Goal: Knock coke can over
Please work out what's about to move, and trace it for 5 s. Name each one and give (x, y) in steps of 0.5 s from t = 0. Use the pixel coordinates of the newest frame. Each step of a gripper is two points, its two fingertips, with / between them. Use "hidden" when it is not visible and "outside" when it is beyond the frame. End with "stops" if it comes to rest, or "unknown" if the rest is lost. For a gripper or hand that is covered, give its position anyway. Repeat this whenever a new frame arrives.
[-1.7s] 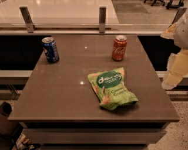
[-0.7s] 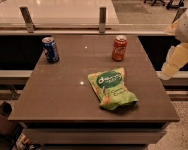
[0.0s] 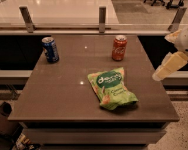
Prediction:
robot gripper: (155, 78)/(166, 37) (148, 78)/(165, 41) (144, 70)/(164, 39) (141, 62)/(163, 34) (138, 62)/(159, 34) (130, 60)/(148, 35) (124, 58)/(141, 35) (121, 55)/(137, 36) (117, 54)/(131, 38) (114, 53)/(125, 40) (114, 50)/(121, 43)

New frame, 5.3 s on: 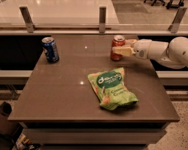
red coke can: (118, 48) (117, 48) (119, 46) (123, 44) (127, 43) (131, 44) (131, 44) (125, 46) (119, 48) (116, 49) (115, 49)
robot gripper: (113, 50)/(120, 42) (113, 50)/(120, 43) (114, 48)/(121, 41) (117, 46)/(124, 39) (122, 46)/(128, 39) (124, 47)/(130, 40) (124, 47)/(130, 40) (119, 50)/(124, 43) (114, 53)/(119, 45) (110, 55)/(115, 47) (110, 54)/(115, 47)

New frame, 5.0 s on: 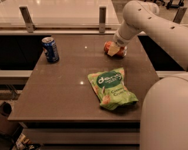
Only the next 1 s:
robot gripper: (110, 54)/(115, 47) (109, 56)/(116, 45) (107, 62)/(120, 41)

